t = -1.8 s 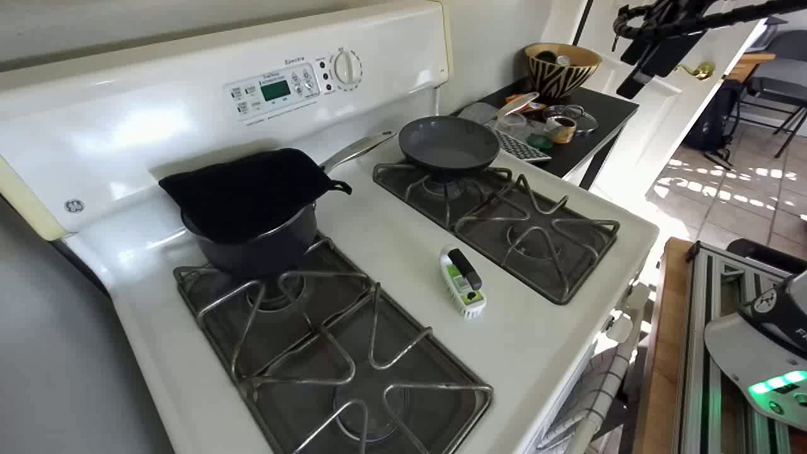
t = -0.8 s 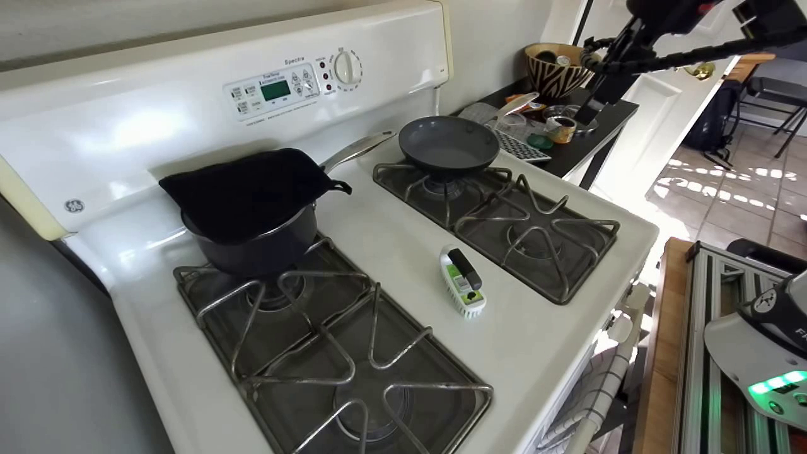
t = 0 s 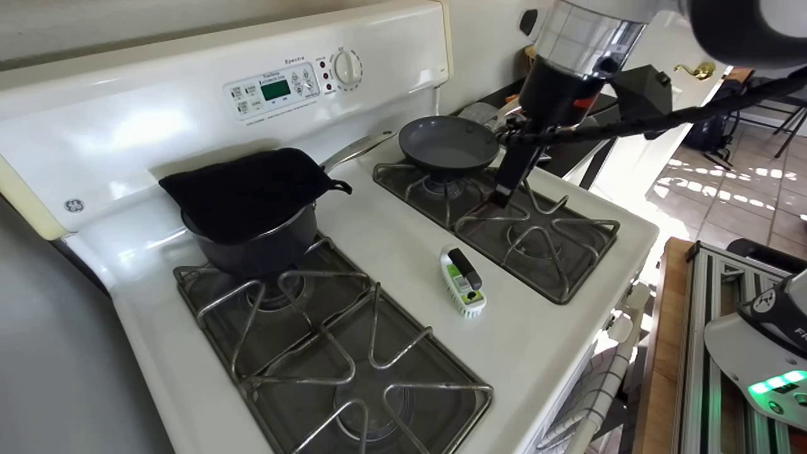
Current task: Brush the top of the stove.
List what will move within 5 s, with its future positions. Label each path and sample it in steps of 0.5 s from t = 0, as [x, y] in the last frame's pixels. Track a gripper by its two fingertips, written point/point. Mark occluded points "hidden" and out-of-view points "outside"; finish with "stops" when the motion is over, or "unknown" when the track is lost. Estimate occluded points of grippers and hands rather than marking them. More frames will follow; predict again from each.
white and green scrub brush: [463, 281] [463, 281] [463, 281] [463, 281] [463, 281] [463, 281] [461, 284] [454, 288] [449, 283] [442, 231] [441, 168]
gripper: [520, 175]/[500, 204] [506, 189]/[485, 219] [506, 192]/[481, 222] [497, 208]/[464, 235] [482, 225]/[444, 250] [459, 249]/[433, 264] [461, 255]/[421, 278] [444, 266]/[432, 273] [441, 264]/[434, 268] [434, 212]/[426, 215] [436, 125]/[429, 129]

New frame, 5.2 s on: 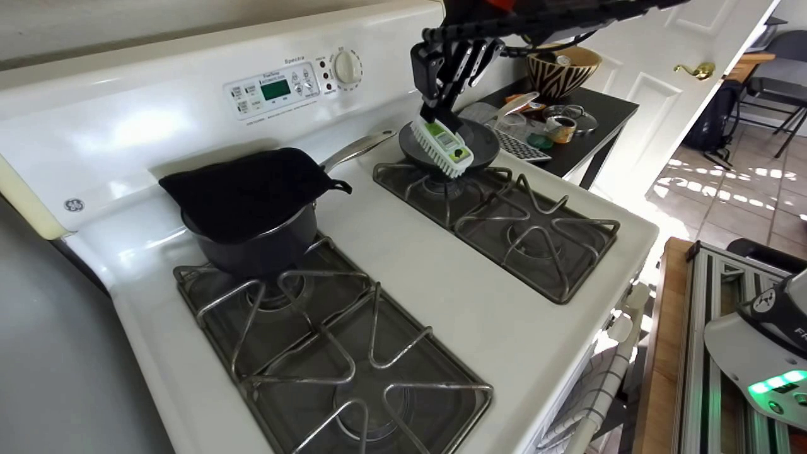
white and green scrub brush: [443, 144] [441, 133] [446, 56] [458, 11] [459, 7] [459, 5] [458, 2] [457, 0] [452, 0] [445, 1] [439, 1]
gripper: [438, 114]/[430, 117] [436, 110]/[428, 113] [443, 22]/[435, 23] outside outside outside outside outside outside outside outside

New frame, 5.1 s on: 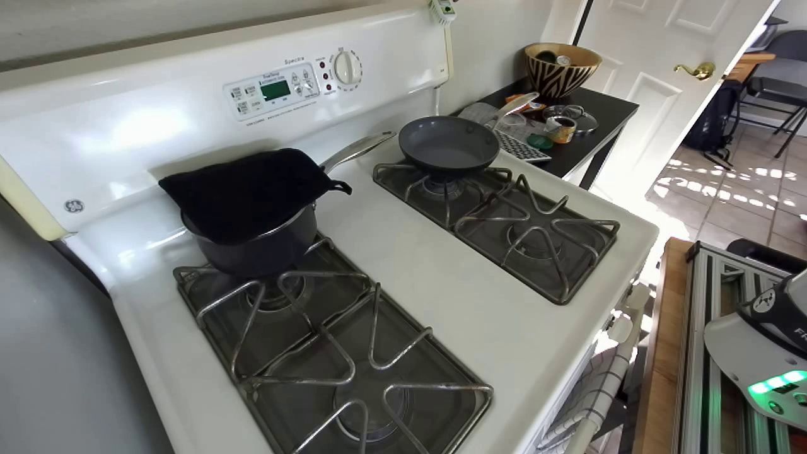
white and green scrub brush: [439, 1] [433, 1] [421, 3] [406, 6] [389, 11] [372, 17] [349, 22] [327, 23] [310, 24] hidden hidden
gripper: outside outside outside outside outside outside outside [325, 1]/outside outside outside outside

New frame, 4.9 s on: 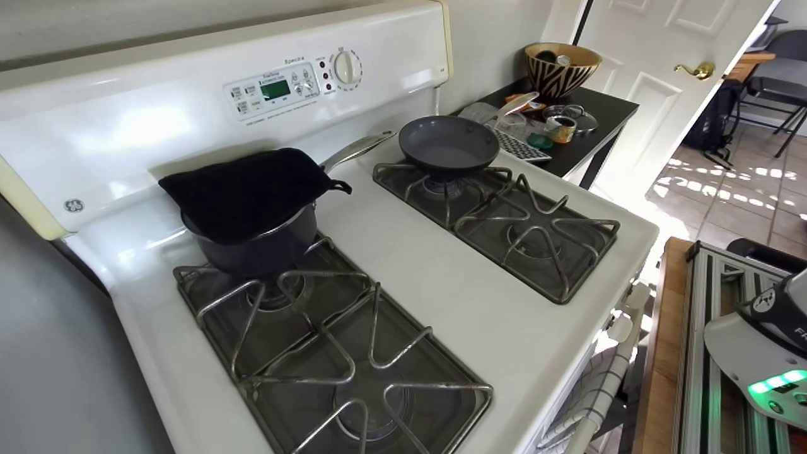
white and green scrub brush: hidden hidden [462, 0] [454, 1] [441, 2] [427, 4] [408, 9] [387, 13] [367, 15] [346, 18] [327, 18]

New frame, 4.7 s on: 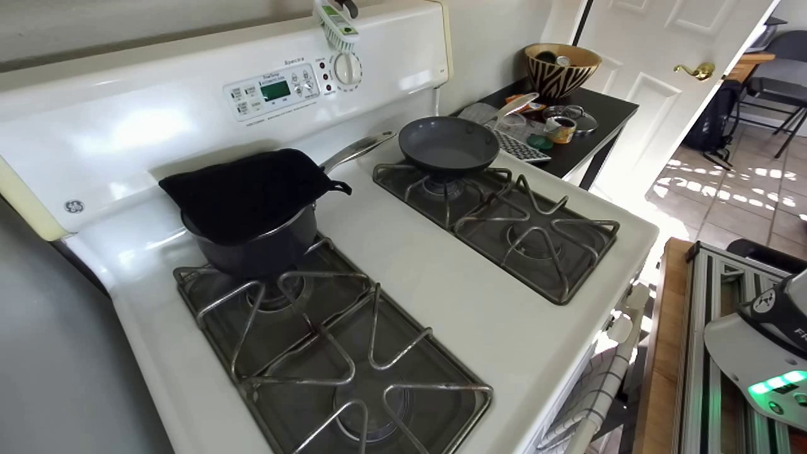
white and green scrub brush: [335, 19] [319, 18] [303, 17] [288, 16] [294, 11] [293, 14] [284, 47] [307, 95] [345, 150] [384, 193] [406, 213]
gripper: outside outside [290, 1]/outside outside outside outside outside [296, 62]/[284, 61] [329, 119]/[318, 120] [374, 176]/[365, 179] [391, 187]/[383, 190]

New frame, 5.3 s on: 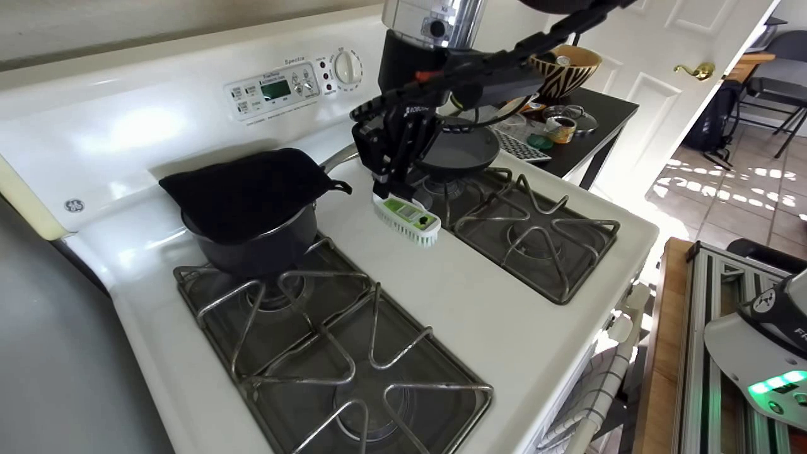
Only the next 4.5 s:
white and green scrub brush: [407, 214] [427, 233] [427, 236] [424, 242] stops
gripper: [393, 191]/[385, 194] [413, 212]/[406, 217] [415, 213]/[409, 217] [413, 222]/[407, 226] [420, 224]/[405, 232] [428, 203]/[391, 223] [437, 169]/[398, 194] [449, 105]/[411, 140] [433, 52]/[389, 87] [431, 47]/[386, 82]

